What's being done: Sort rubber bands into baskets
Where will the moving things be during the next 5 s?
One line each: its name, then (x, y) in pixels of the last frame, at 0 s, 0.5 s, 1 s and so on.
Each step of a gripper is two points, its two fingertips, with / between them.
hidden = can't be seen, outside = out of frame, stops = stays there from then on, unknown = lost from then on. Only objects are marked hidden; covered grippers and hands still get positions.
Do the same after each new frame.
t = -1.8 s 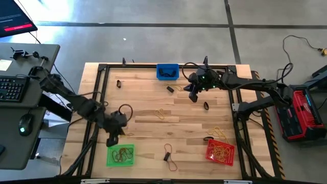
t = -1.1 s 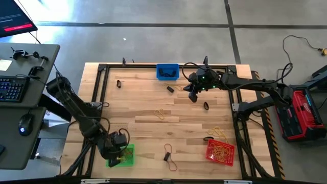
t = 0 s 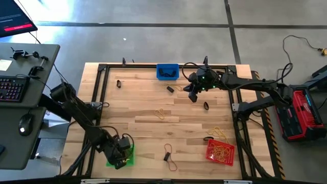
yellow rubber band: (214, 131) (214, 131) hidden (214, 131) (214, 131) (214, 134) (215, 139) (216, 145) (215, 150) stops
robot's left gripper: (124, 156)/(125, 157) (124, 154)/(125, 157) (131, 148)/(131, 148) (139, 145)/(139, 145) (148, 135)/(148, 135) (154, 123)/(154, 123) (157, 113)/(157, 113) (159, 111)/(159, 111) stops
robot's right gripper: (184, 90)/(184, 90) (189, 104)/(190, 100) (209, 124)/(209, 120) (217, 130)/(217, 126) (216, 128)/(216, 128) (211, 128)/(211, 128) (212, 130)/(212, 130) (222, 144)/(222, 144) (223, 149)/(223, 149) (222, 148)/(222, 148) (221, 151)/(221, 151)

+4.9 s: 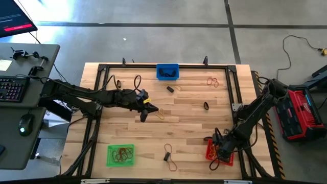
robot's left gripper: (159, 109)/(159, 109) (159, 112)/(159, 113) (160, 113)/(161, 115) (160, 114)/(161, 117) (158, 112)/(159, 115) (155, 111)/(156, 113) (154, 110)/(155, 112) (155, 108)/(156, 112) (155, 107)/(156, 110) (155, 111)/(156, 114) (156, 111)/(156, 112)
robot's right gripper: (222, 150)/(222, 150) (220, 153)/(221, 150) (209, 137)/(209, 137) (201, 120)/(201, 120) (193, 116)/(193, 116) (187, 108)/(187, 108) (182, 103)/(182, 103) stops

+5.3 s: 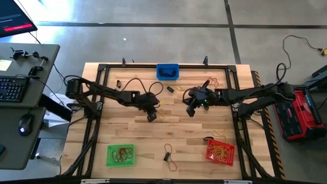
yellow rubber band: (160, 113) (159, 109) (166, 102) (172, 95) (174, 94) (175, 95) (180, 104) (191, 119) (201, 131) (211, 143) (216, 150)
robot's left gripper: (157, 111)/(157, 111) (159, 105)/(159, 105) (166, 98)/(166, 98) (171, 89)/(171, 89) (176, 87)/(176, 87) (176, 86)/(176, 86) (175, 86)/(176, 89) (176, 90)/(176, 93) (174, 94)/(174, 95) stops
robot's right gripper: (183, 101)/(183, 101) (183, 100)/(183, 100) (177, 103)/(177, 103) (173, 100)/(176, 94) (172, 99)/(173, 94) (172, 97)/(172, 97) (178, 100)/(178, 100) (190, 117)/(190, 117) (205, 139)/(205, 139) (222, 148)/(222, 148) (222, 151)/(222, 151)

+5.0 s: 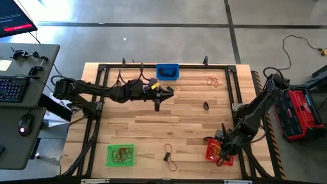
robot's left gripper: (174, 94)/(174, 95) (171, 91)/(171, 91) (146, 80)/(146, 80) (127, 84)/(128, 85) (120, 84)/(124, 86) (119, 84)/(122, 85) (126, 84)/(126, 84) (135, 80)/(135, 80) (153, 73)/(153, 73) (162, 73)/(162, 73) (163, 75)/(163, 75)
robot's right gripper: (222, 151)/(222, 151) (219, 155)/(220, 152) (213, 142)/(215, 138) (201, 125)/(202, 124) (197, 122)/(198, 120) (197, 121)/(197, 119) (189, 113)/(190, 112) (184, 95)/(184, 95) (184, 87)/(184, 87) (183, 83)/(183, 83) (183, 84)/(183, 84)

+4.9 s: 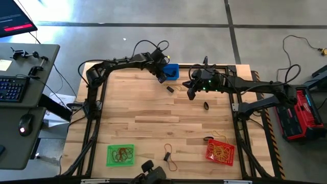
robot's left gripper: (163, 75)/(163, 75) (164, 75)/(164, 75) (164, 74)/(164, 74) (163, 73)/(164, 75) (166, 66)/(167, 67) (166, 69)/(166, 69) (163, 79)/(163, 79) (164, 85)/(164, 85) (162, 89)/(162, 89) (152, 87)/(152, 87) (150, 87)/(150, 87)
robot's right gripper: (183, 84)/(183, 84) (182, 84)/(182, 84) (182, 84)/(182, 84) (183, 84)/(183, 84) (183, 84)/(183, 84) (184, 85)/(184, 85) (184, 87)/(184, 87) (185, 87)/(185, 87) (190, 85)/(191, 84) (207, 79)/(211, 77) (210, 82)/(213, 80)

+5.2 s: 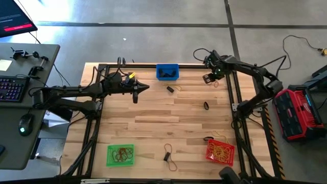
red rubber band: (213, 82) (213, 82) (213, 82) (213, 82) (213, 82) (209, 84) (207, 85) (207, 85) (207, 85) (206, 85) hidden
robot's right gripper: (212, 80)/(215, 79) (213, 81)/(216, 80) (213, 79)/(215, 78) (210, 80)/(215, 80) (210, 82)/(213, 82) (208, 86)/(208, 86) (204, 82)/(204, 82) (204, 82)/(208, 84) (204, 86)/(206, 87) (201, 85)/(201, 85) (190, 85)/(190, 85)

